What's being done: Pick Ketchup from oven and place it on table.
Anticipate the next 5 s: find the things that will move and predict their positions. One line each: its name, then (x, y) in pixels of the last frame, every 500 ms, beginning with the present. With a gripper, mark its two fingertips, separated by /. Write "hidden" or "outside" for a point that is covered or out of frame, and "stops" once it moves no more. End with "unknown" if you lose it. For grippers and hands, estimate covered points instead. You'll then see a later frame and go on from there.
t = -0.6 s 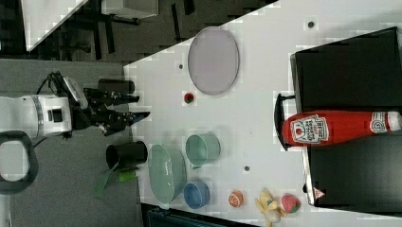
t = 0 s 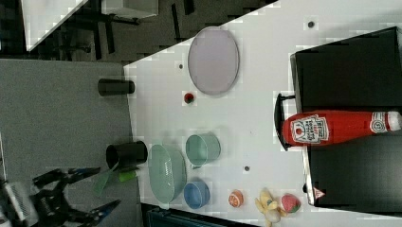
red ketchup bottle: (339, 127) (339, 127) (339, 127) (339, 127) (337, 130) (291, 127) (236, 122) (181, 117) (210, 126) (227, 128) (236, 127)
black robot gripper: (100, 169)/(121, 201) (188, 141)/(204, 178) (252, 122)/(267, 164) (299, 110)/(313, 157) (315, 115)/(322, 155) (272, 115)/(280, 149) (220, 113)/(229, 142) (169, 112)/(179, 135) (199, 120)/(206, 141) (210, 118)/(215, 140) (209, 112)/(215, 137)

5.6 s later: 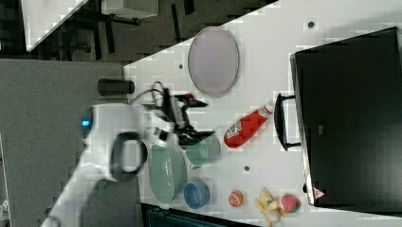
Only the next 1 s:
black robot gripper: (208, 105)/(215, 132) (160, 104)/(169, 139) (124, 104)/(134, 144)

